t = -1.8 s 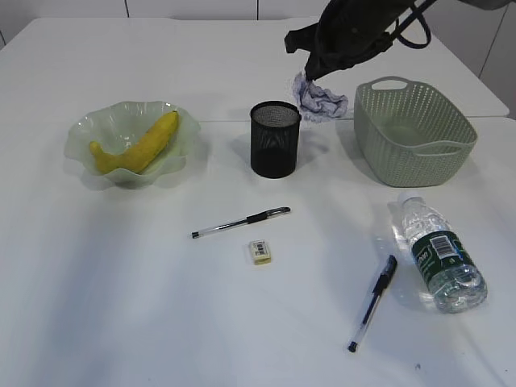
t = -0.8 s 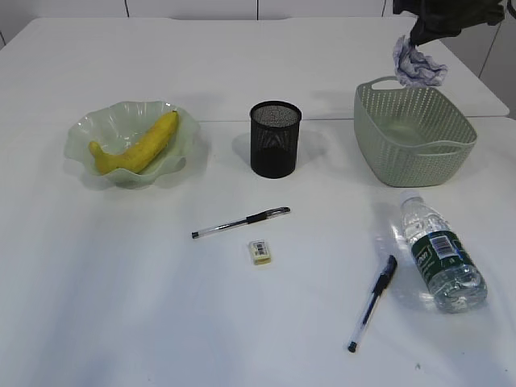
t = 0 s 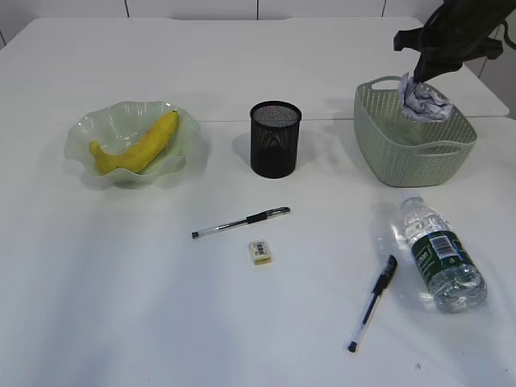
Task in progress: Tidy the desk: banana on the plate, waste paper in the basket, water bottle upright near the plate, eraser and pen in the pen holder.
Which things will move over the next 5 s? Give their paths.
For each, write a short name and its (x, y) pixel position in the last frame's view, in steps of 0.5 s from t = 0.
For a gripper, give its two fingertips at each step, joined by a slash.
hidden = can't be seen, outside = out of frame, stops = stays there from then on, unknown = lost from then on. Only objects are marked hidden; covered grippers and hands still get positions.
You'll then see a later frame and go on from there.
crumpled waste paper: (424, 100) (425, 103) (394, 121) (387, 125) stops
robot's right gripper: (421, 76)/(422, 76) (424, 79)/(425, 79) (415, 81)/(438, 82) (428, 50)/(453, 52) (440, 5)/(473, 10) outside (468, 42)/(510, 49) (466, 103)/(508, 107) (425, 138)/(470, 137) (416, 167)/(461, 166) (414, 212)/(459, 211)

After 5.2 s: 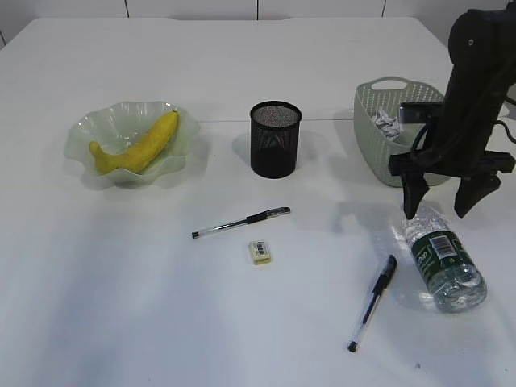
clear water bottle with green label: (441, 253) (443, 253) (442, 253) (443, 247) (445, 241) (445, 232) (424, 204) (432, 211) (426, 185) (414, 149) (364, 96)
green plastic basket: (414, 132) (414, 132) (414, 132) (414, 132) (414, 132) (413, 132) (408, 125) stops
robot's right gripper: (413, 214)/(458, 212) (405, 227)/(450, 224) (407, 229)/(452, 226) (404, 239)/(448, 236) (418, 238)/(445, 235) (417, 217)/(443, 213) (394, 179)/(420, 178) (403, 197)/(429, 196) (407, 161)/(435, 161) (387, 127)/(414, 129) (345, 58)/(367, 63)

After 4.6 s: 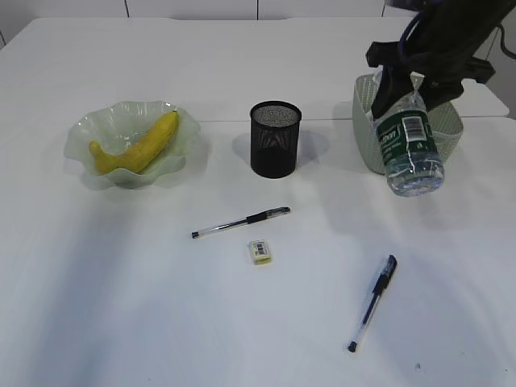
clear water bottle with green label: (407, 139) (353, 85) (299, 30) hidden hidden hidden hidden hidden hidden hidden hidden
robot's right gripper: (379, 112)/(405, 115) (337, 49)/(358, 54) outside outside outside outside outside outside outside outside outside

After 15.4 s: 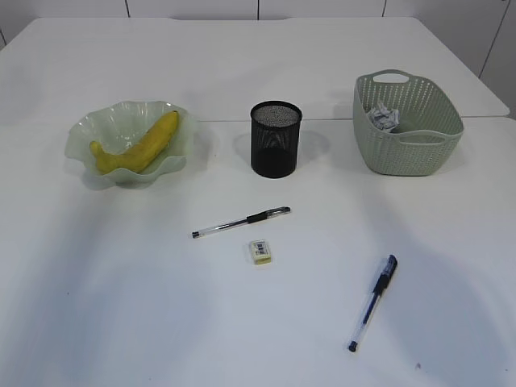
clear water bottle with green label: hidden (45, 2) (64, 11) (51, 40) (33, 71) (36, 105) (40, 115) (47, 145) (59, 183) (66, 192) (69, 188)
robot's left gripper: outside outside outside (64, 40)/(76, 45) (43, 78)/(54, 83) (51, 117)/(60, 125) (51, 117)/(61, 131) (55, 144)/(67, 160) (71, 190)/(81, 205) (80, 196)/(90, 211) (84, 199)/(94, 212)

